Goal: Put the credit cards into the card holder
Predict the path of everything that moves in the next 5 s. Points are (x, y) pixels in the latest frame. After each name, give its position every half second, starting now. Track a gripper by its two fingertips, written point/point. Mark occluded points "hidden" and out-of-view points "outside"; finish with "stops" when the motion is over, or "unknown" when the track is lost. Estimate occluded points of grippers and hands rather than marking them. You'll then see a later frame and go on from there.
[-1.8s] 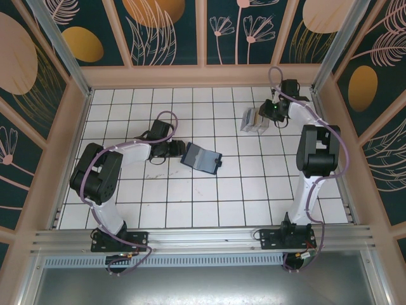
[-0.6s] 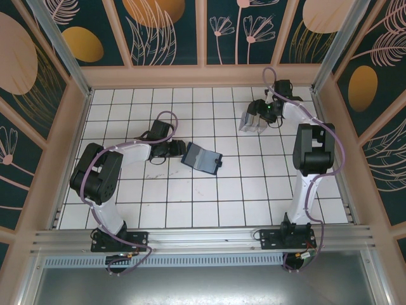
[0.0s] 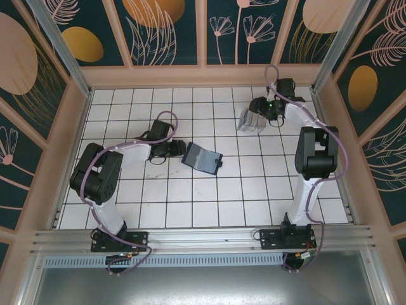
blue credit card with stripe: (259, 118) (257, 117) (255, 114) (243, 125) (213, 151) (212, 154) (211, 158) (210, 159) stops
robot's left gripper: (174, 151)/(184, 149) (175, 152)/(184, 150) (176, 150)/(185, 149) (178, 143)/(187, 141) (185, 152)/(187, 151) (184, 156)/(187, 155) (187, 150)/(190, 149) (187, 158)/(189, 158) (187, 158)/(188, 158) stops
robot's right gripper: (250, 108)/(259, 112) (254, 111)/(257, 112) (258, 112)/(258, 112) (240, 126)/(240, 126) (214, 154)/(214, 154) (213, 159)/(213, 159) (214, 159)/(214, 159) (213, 160)/(213, 160) stops

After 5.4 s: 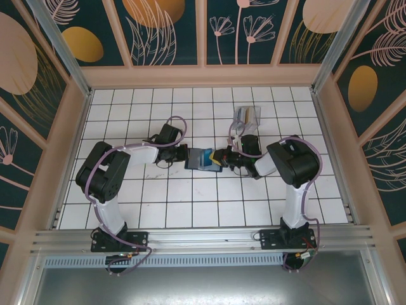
blue credit card with stripe: (207, 158) (205, 158) (203, 158) (202, 156) (201, 157) (201, 157) (199, 157) (199, 157) (198, 158) stops
robot's right gripper: (210, 157)/(210, 157) (208, 157)/(208, 157) (204, 156)/(206, 158) (202, 153)/(205, 156) (198, 154)/(203, 156) (199, 156)/(205, 158) (194, 157)/(201, 158) (196, 157)/(203, 158) (195, 159)/(201, 159) (200, 156)/(208, 157) (205, 163)/(216, 164)

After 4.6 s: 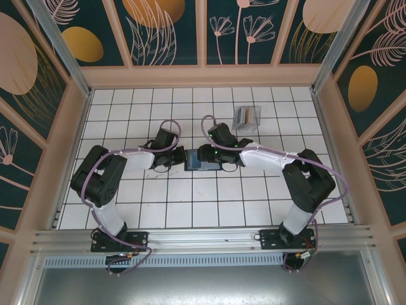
robot's left gripper: (184, 158)/(184, 158) (184, 158)/(184, 158) (184, 158)/(184, 158) (184, 158)/(184, 158) (183, 158)/(184, 158) (184, 159)/(185, 159) (184, 159)/(185, 159) (185, 159)/(186, 159) (174, 160)/(177, 157) (178, 158)/(183, 155) (163, 148)/(181, 142)
robot's right gripper: (200, 156)/(210, 156) (205, 164)/(216, 165) (198, 163)/(207, 164) (191, 160)/(199, 162) (184, 159)/(191, 158) (201, 155)/(212, 156) (207, 164)/(217, 167) (202, 160)/(211, 162) (185, 163)/(193, 165) (207, 137)/(216, 139) (246, 104)/(264, 112)

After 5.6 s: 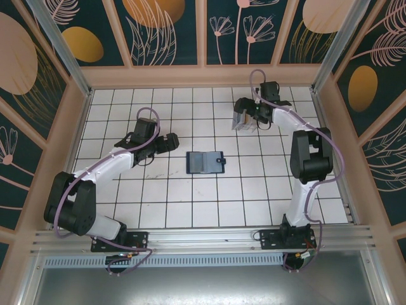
robot's right gripper: (238, 108)/(255, 115) (235, 107)/(252, 114) (232, 107)/(248, 114) (232, 106)/(248, 112) (241, 109)/(246, 111) (243, 111)/(249, 114) (244, 111)/(251, 115) (240, 112)/(247, 116) stops

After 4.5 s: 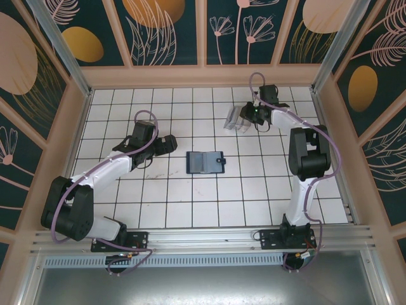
blue patterned credit card: (242, 116) (242, 116) (243, 115) (244, 114) (246, 115) (239, 130) (219, 155) (212, 160) (210, 161) (208, 162) (205, 162)
robot's left gripper: (153, 148)/(172, 143) (153, 147)/(173, 142) (153, 147)/(173, 142) (153, 147)/(173, 142) (153, 148)/(172, 142) (162, 149)/(179, 143) (173, 157)/(186, 153) (179, 161)/(188, 159) stops
robot's right gripper: (242, 114)/(244, 115) (242, 114)/(244, 115) (243, 113)/(243, 113) (245, 112)/(245, 112) (251, 111)/(251, 111) (247, 129)/(247, 129) (225, 154)/(225, 154) (216, 159)/(216, 159) (215, 160)/(215, 160) (214, 161)/(214, 161) (211, 160)/(211, 160)

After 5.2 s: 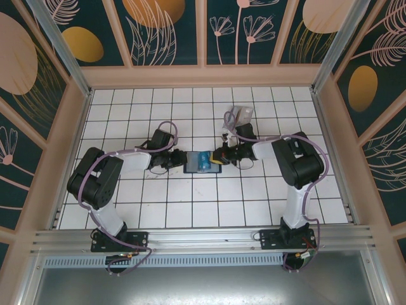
blue patterned credit card: (204, 161) (200, 161) (200, 161) (200, 161) (200, 161) (198, 161) (196, 161) (193, 161) (192, 161) stops
robot's right gripper: (211, 159)/(211, 159) (206, 159)/(206, 159) (201, 162)/(201, 162) (207, 163)/(207, 163) (206, 162)/(206, 162) (208, 163)/(208, 163) (205, 162)/(205, 162) (201, 162)/(201, 162) (199, 161)/(199, 161) (198, 158)/(199, 159) (207, 159)/(213, 161)

